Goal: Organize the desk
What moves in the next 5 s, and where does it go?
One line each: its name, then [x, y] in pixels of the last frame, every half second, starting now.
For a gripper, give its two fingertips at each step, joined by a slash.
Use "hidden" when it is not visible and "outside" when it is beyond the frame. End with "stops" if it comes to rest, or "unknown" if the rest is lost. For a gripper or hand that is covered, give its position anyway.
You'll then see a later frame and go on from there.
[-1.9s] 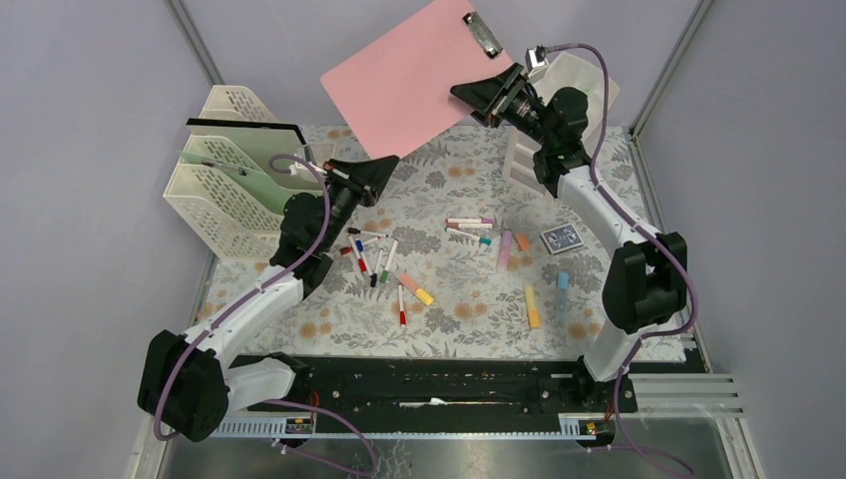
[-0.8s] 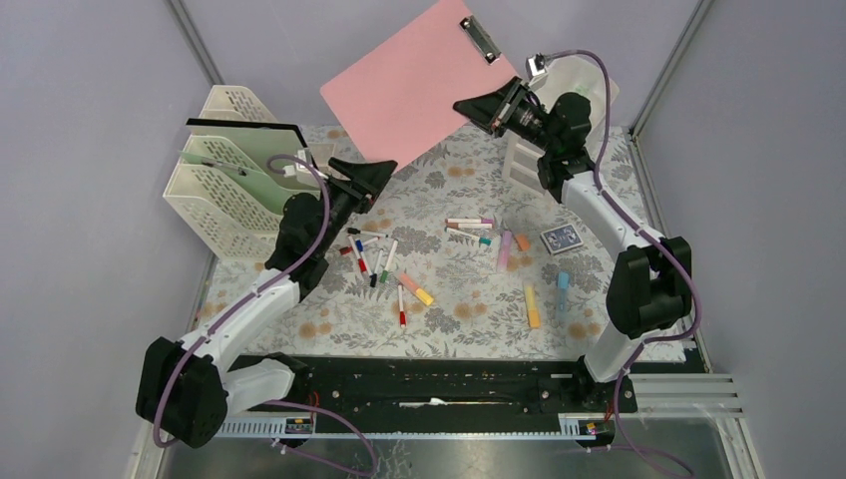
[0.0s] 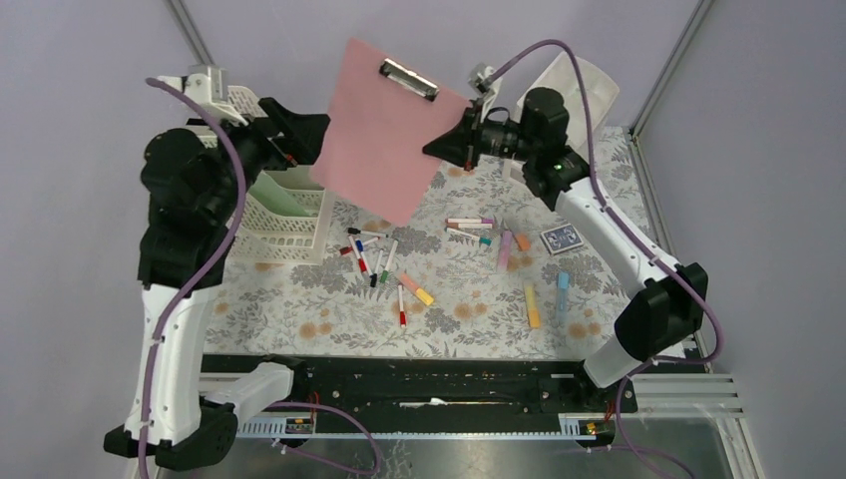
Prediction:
pink clipboard: [389, 132] [342, 150] [296, 168] [256, 180] [255, 196] [256, 216] [250, 216] [245, 216] stops
robot's left gripper: [284, 117]/[326, 114] [211, 122]/[263, 118] [182, 121]/[239, 116] [173, 120]/[232, 114] [190, 126]/[247, 120] [221, 143]/[273, 138] [273, 143]/[314, 142] [331, 153]/[358, 145] [374, 169]/[396, 157] [388, 184]/[411, 172] [390, 187]/[413, 174]
robot's right gripper: [423, 147]/[423, 147] [354, 172]/[354, 172] [311, 179]/[311, 179] [293, 184]/[293, 184] [292, 208]/[292, 208] [290, 224]/[296, 196] [353, 203]/[360, 164] [451, 189]/[467, 157] [535, 150]/[564, 128] [548, 128]/[579, 111] [551, 139]/[571, 128]

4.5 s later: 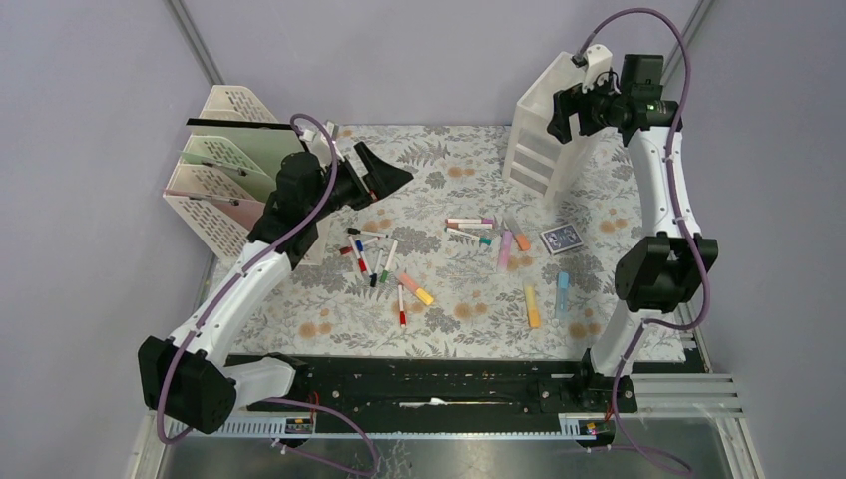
white drawer organizer: [559, 127] [559, 127] [561, 128] [552, 130] [485, 141] [447, 147] stops
robot's left gripper: [388, 186]/[411, 174] [391, 187]/[414, 174] [396, 189]/[419, 176] [400, 188]/[422, 175] [399, 185]/[422, 172] [390, 176]/[412, 163] [387, 180]/[409, 165] [400, 152]/[428, 126] [400, 150]/[430, 126] [405, 154]/[428, 133] [408, 142]/[419, 130]
robot's right gripper: [548, 129]/[578, 113] [551, 138]/[571, 128] [555, 137]/[558, 135] [548, 138]/[549, 137] [466, 153]/[467, 152] [429, 155]/[434, 148] [434, 151]/[442, 137] [503, 167]/[514, 159] [517, 174]/[529, 168] [519, 178]/[531, 172] [520, 180]/[532, 175]

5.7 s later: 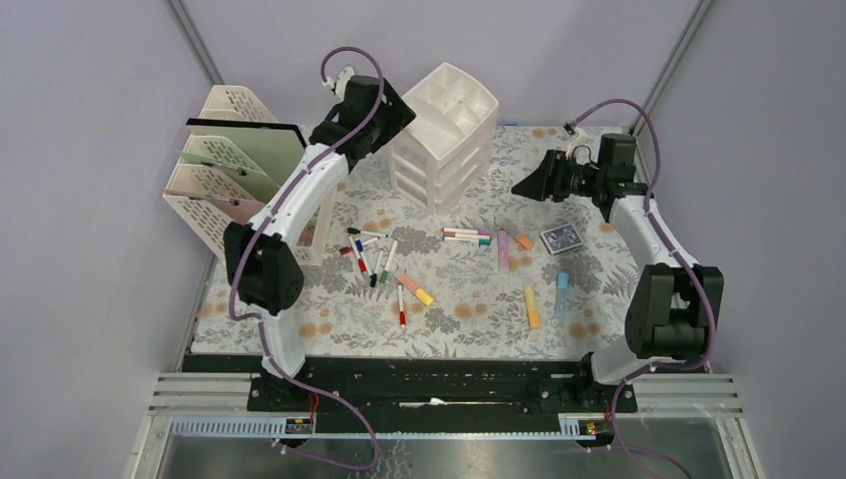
robot's left gripper: [387, 133]/[411, 112] [354, 125]/[385, 108] [357, 156]/[383, 137] [368, 159]/[391, 139] [372, 160]/[395, 139] [380, 168]/[402, 148] [389, 171]/[413, 150] [399, 164]/[427, 141] [406, 160]/[432, 139] [412, 157]/[428, 145] [410, 148]/[415, 144]
robot's right gripper: [513, 189]/[523, 188] [504, 163]/[508, 168] [480, 153]/[482, 161] [471, 146]/[472, 156] [467, 141]/[466, 151] [467, 142]/[466, 150] [474, 153]/[472, 161] [475, 142]/[474, 150] [473, 143]/[473, 154] [467, 139]/[466, 150] [470, 146]/[467, 156]

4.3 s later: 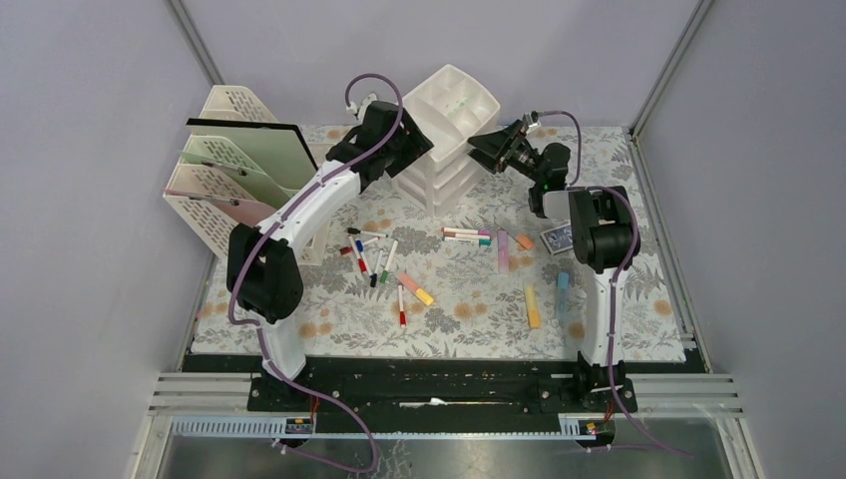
robot's left gripper: [409, 160]/[430, 144] [412, 149]/[418, 144] [410, 148]/[415, 144] [410, 144]/[415, 141] [399, 143]/[414, 133] [368, 138]/[401, 124] [355, 195]/[381, 188] [372, 260]/[402, 254] [380, 260]/[397, 258] [385, 259]/[395, 258] [389, 259]/[394, 259]
robot's right gripper: [468, 139]/[467, 150] [468, 143]/[466, 153] [474, 149]/[471, 159] [481, 160]/[478, 171] [483, 181]/[484, 189] [500, 205]/[512, 196] [529, 224]/[544, 211] [526, 239]/[541, 227] stops

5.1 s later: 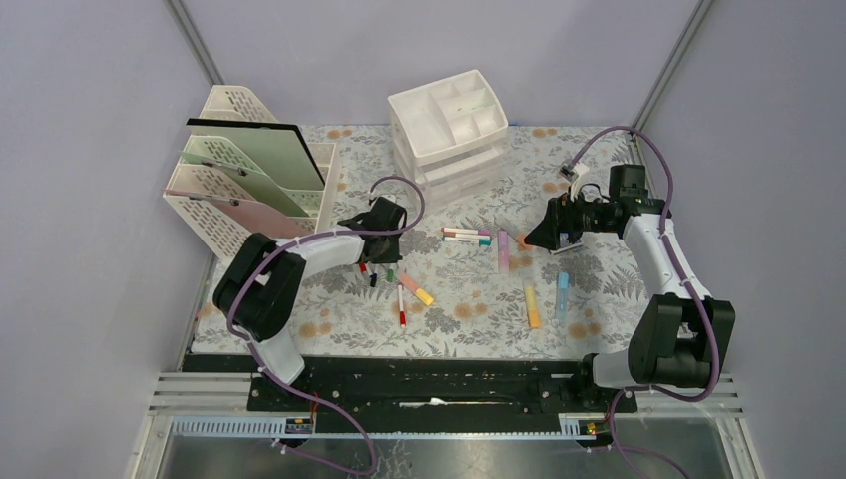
green-capped marker: [394, 259] [397, 253] [416, 241] [428, 219] [435, 197] [439, 196] [454, 176] hidden hidden hidden [471, 172]
robot's left gripper: [390, 258]/[393, 258] [394, 250]/[397, 249] [416, 239]/[418, 239] [428, 216]/[429, 215] [435, 194]/[436, 194] [440, 194]/[441, 193] [402, 185]/[426, 179] [356, 205]/[385, 198] [350, 230]/[380, 223] [348, 237]/[376, 228] [349, 253]/[377, 238]
robot's right gripper: [525, 239]/[540, 228] [520, 239]/[533, 226] [471, 261]/[476, 242] [442, 235]/[449, 228] [435, 220]/[440, 219] [431, 216]/[432, 216] [447, 198]/[448, 197] [483, 163]/[483, 159] [481, 152]/[482, 146] [476, 157]/[481, 137] [485, 189]/[496, 168]

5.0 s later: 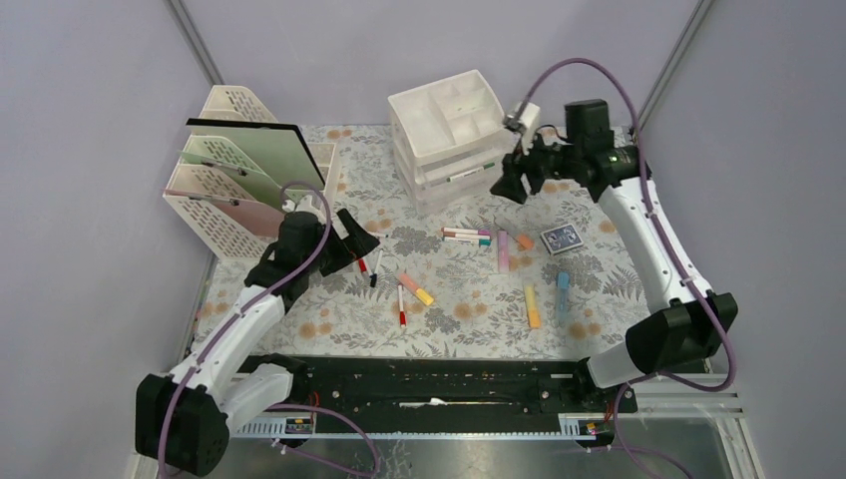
robot's left gripper: [350, 256]/[377, 241] [347, 260]/[379, 249] [348, 258]/[363, 254] [349, 257]/[361, 254] [358, 251]/[371, 248] [384, 256]/[404, 253] [378, 266]/[398, 262] [350, 231]/[381, 221] [346, 228]/[376, 217] [345, 236]/[374, 224] [346, 237]/[375, 225]
robot's right gripper: [491, 190]/[502, 171] [507, 232]/[519, 222] [508, 235]/[520, 225] [508, 233]/[519, 223] [508, 233]/[520, 224] [507, 235]/[518, 226] [495, 251]/[506, 238] [498, 256]/[505, 238] [485, 264]/[480, 240] [478, 253]/[477, 240] [476, 250]/[475, 243]

